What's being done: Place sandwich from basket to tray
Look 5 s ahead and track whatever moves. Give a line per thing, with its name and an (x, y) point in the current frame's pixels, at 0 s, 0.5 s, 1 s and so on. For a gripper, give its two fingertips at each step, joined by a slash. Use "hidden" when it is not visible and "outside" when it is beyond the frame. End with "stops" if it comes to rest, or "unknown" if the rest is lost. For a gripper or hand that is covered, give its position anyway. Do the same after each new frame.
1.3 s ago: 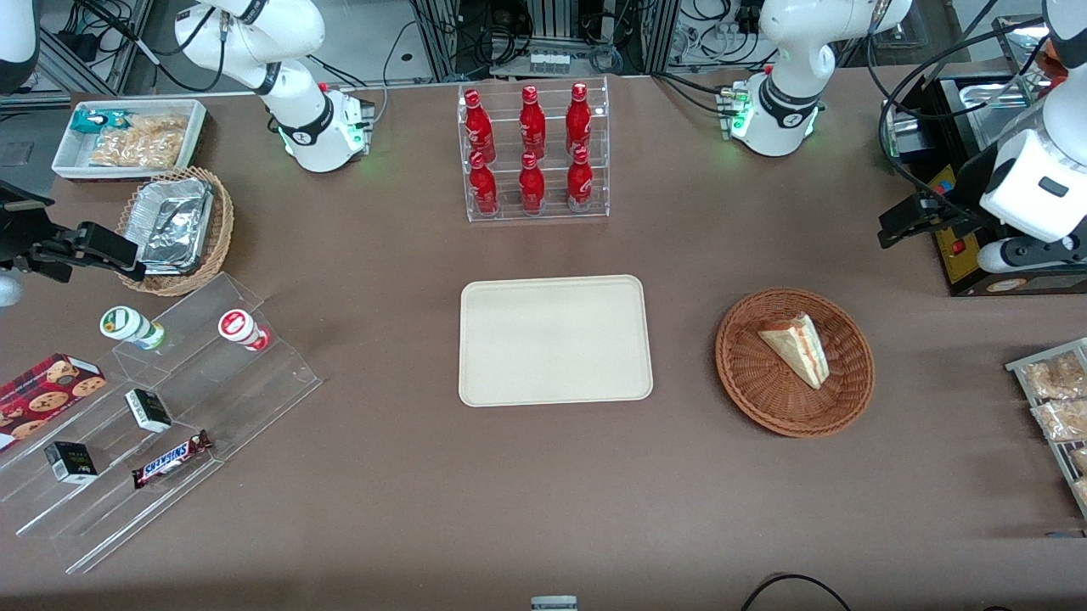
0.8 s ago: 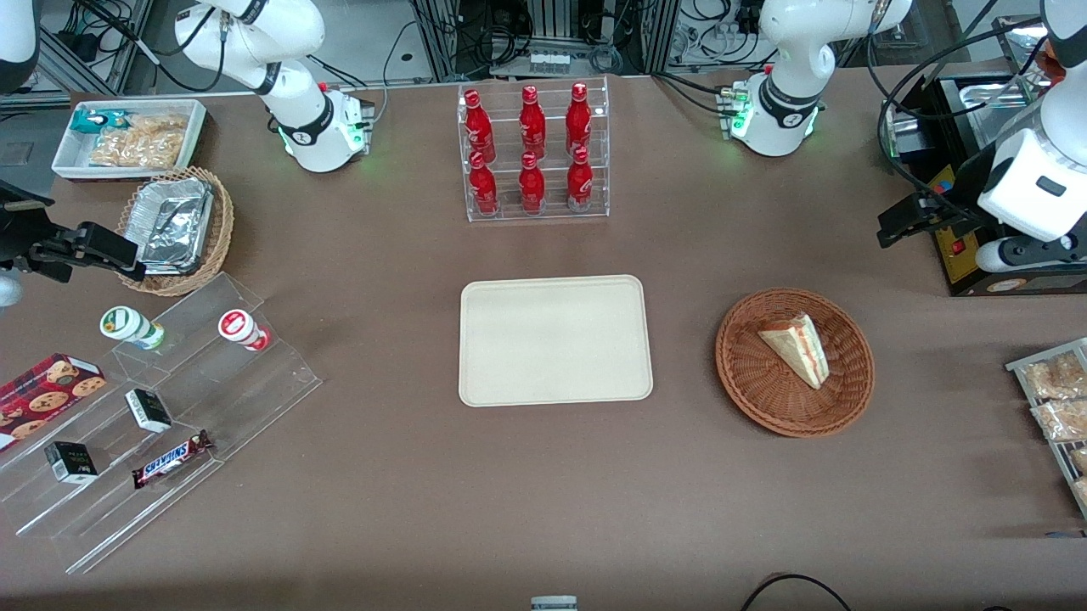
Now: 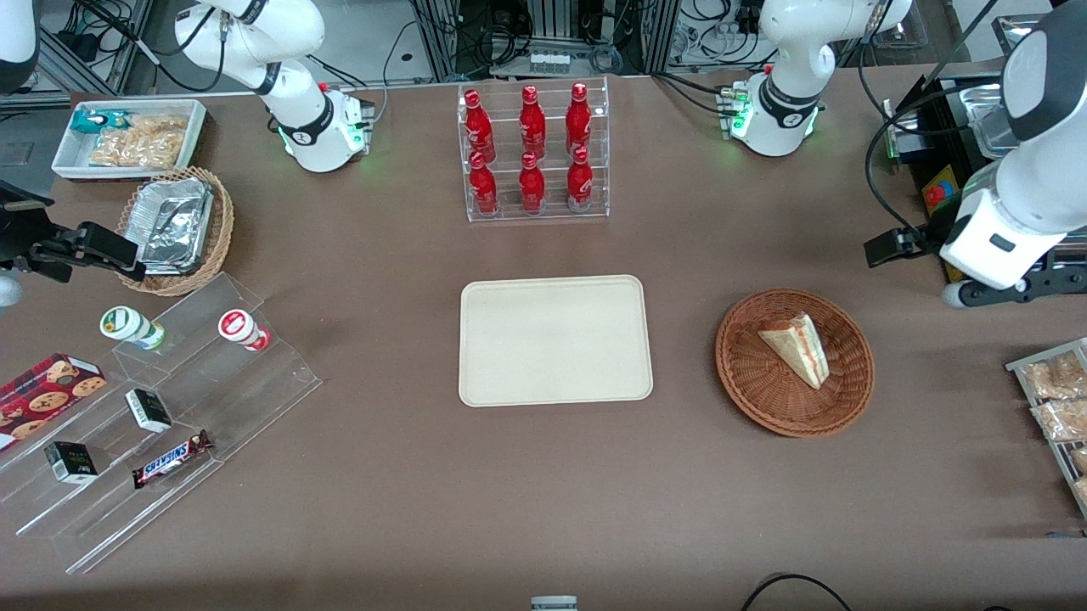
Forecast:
triangular sandwich: (797, 348) (797, 348) (797, 348) (797, 348) (797, 348) (797, 348) (797, 348) (803, 359) (771, 367) (707, 367) (642, 367)
gripper: (872, 260)/(937, 248) (852, 283)/(912, 273) (813, 317)/(863, 302) (786, 330)/(825, 303) (779, 332)/(815, 304) (781, 337)/(816, 309) (783, 336)/(805, 317) (792, 334)/(797, 329) (802, 355)/(807, 351) (710, 338)/(716, 336) (633, 332)/(640, 331)

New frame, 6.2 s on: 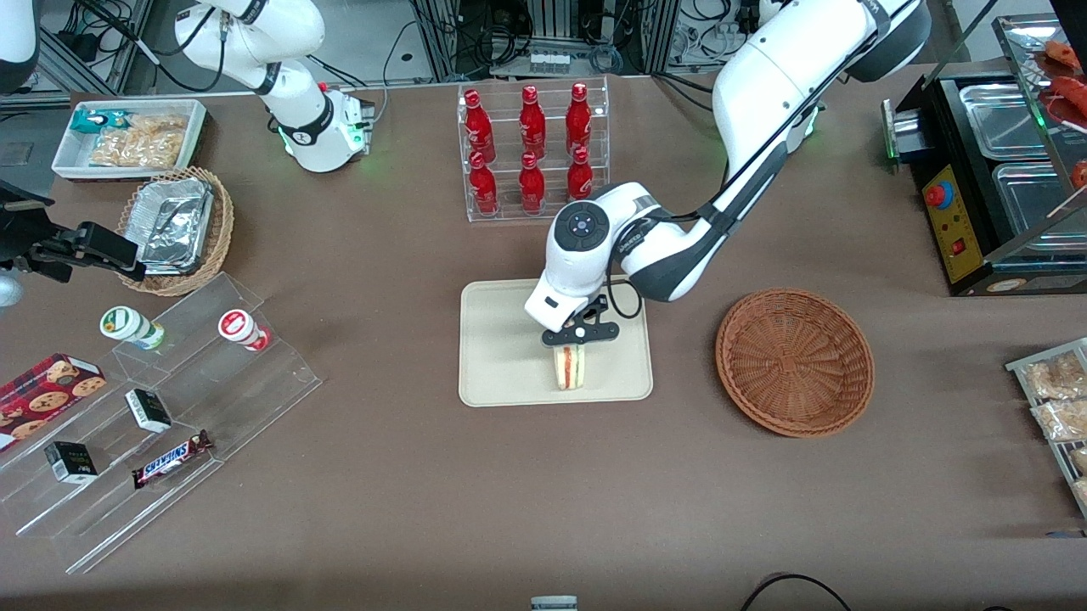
gripper: (565, 325)/(571, 324) (563, 329)/(569, 328) (563, 330)/(569, 329) (562, 331)/(568, 330) (548, 334)/(576, 330) (554, 364)/(600, 354) (596, 392)/(644, 372) (701, 379)/(756, 356) (827, 332)/(893, 319) (920, 268)/(992, 260) (917, 249)/(991, 241)

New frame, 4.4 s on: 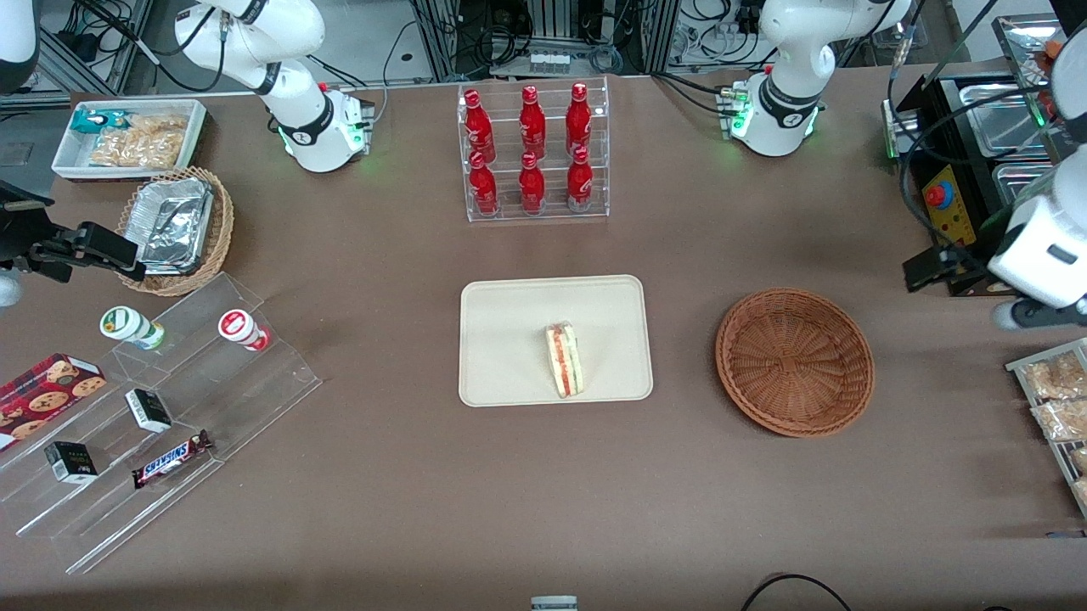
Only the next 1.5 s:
gripper: (909, 286)/(982, 277) (918, 256)/(991, 248) (916, 233)/(990, 225) (915, 231)/(990, 222)

